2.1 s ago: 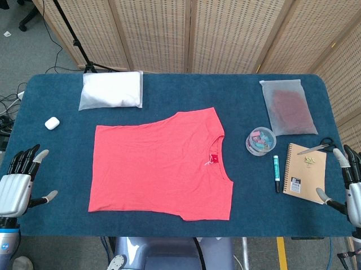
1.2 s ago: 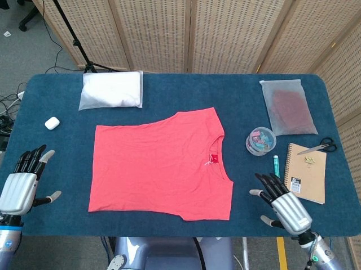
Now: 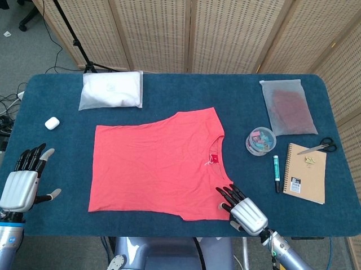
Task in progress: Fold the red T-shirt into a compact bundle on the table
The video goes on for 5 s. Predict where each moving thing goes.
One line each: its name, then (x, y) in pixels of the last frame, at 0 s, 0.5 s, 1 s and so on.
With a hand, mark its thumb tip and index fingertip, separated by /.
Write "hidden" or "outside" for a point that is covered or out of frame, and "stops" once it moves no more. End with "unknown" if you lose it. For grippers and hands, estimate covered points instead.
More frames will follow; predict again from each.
left robot hand: (60, 190)/(54, 150) (60, 190)/(54, 150) (61, 190)/(55, 150) (62, 190)/(56, 150) (67, 192)/(64, 152) (80, 203)/(84, 171) (89, 215)/(96, 197) (92, 213)/(96, 201) (95, 211)/(98, 203) (94, 209)/(97, 205) (95, 214)/(98, 211)
right robot hand: (231, 223)/(219, 208) (226, 219)/(215, 206) (224, 216)/(215, 207) (223, 215)/(218, 210) (222, 213)/(219, 210) (222, 211)/(219, 209) (224, 210)/(220, 208) (224, 210)/(221, 207) (224, 209)/(221, 207) (223, 210)/(220, 208) (220, 216)/(217, 214)

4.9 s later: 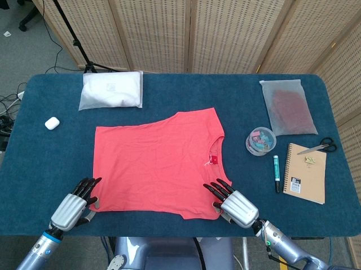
red T-shirt: (164, 167) (165, 175) (166, 186) (164, 184) (163, 172) (162, 165) (162, 161) (162, 160) stops
left robot hand: (95, 211)/(98, 208) (98, 226)/(100, 223) (98, 236)/(101, 233) (100, 213)/(102, 210) (101, 180)/(103, 176) (99, 163)/(100, 159) (96, 159)/(98, 155) (95, 156)/(96, 151) (94, 153)/(97, 145) (96, 156)/(97, 133) (92, 157)/(96, 133)
right robot hand: (221, 213)/(217, 211) (220, 228)/(215, 226) (224, 240)/(219, 237) (224, 214)/(220, 212) (218, 181)/(213, 178) (209, 155)/(205, 151) (206, 141)/(203, 137) (207, 131)/(204, 128) (213, 131)/(210, 122) (218, 139)/(212, 104) (235, 152)/(227, 114)

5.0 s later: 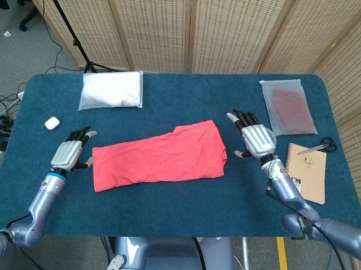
red T-shirt: (162, 157) (162, 157) (162, 157) (162, 157) (162, 157) (162, 157) (162, 157) (160, 157) (141, 156) (104, 156) (105, 156)
left robot hand: (92, 157)/(96, 133) (90, 162)/(94, 137) (87, 160)/(90, 136) (98, 156)/(102, 142) (101, 159)/(105, 147) (103, 160)/(106, 148) (102, 159)/(103, 150) (97, 157)/(98, 150) (74, 153)/(75, 146) (36, 154)/(36, 147) (49, 148)/(50, 141)
right robot hand: (235, 152)/(227, 114) (259, 175)/(256, 135) (263, 179)/(262, 140) (262, 181)/(260, 141) (261, 181)/(259, 141) (261, 182)/(259, 142) (260, 183)/(258, 143) stops

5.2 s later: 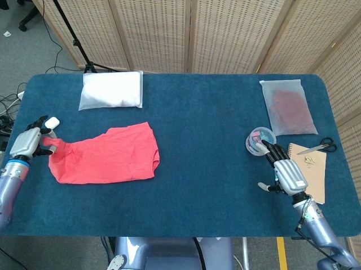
red T-shirt: (105, 156) (117, 155) (124, 154) stops
left robot hand: (55, 146)/(56, 138) (99, 138)/(100, 129) (125, 137)/(126, 129) (136, 139)/(138, 128) (141, 140)/(145, 118) (126, 140)/(131, 116) (106, 147)/(111, 131) (110, 149)/(116, 134) (113, 152)/(120, 137) (113, 151)/(119, 139) (119, 151)/(125, 142)

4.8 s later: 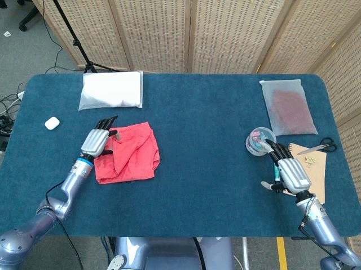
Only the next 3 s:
left robot hand: (113, 150)/(118, 140) (126, 152)/(134, 145) (139, 159)/(149, 149) (152, 163)/(166, 145) (157, 173)/(170, 145) (138, 167)/(147, 135) (143, 176)/(155, 147)

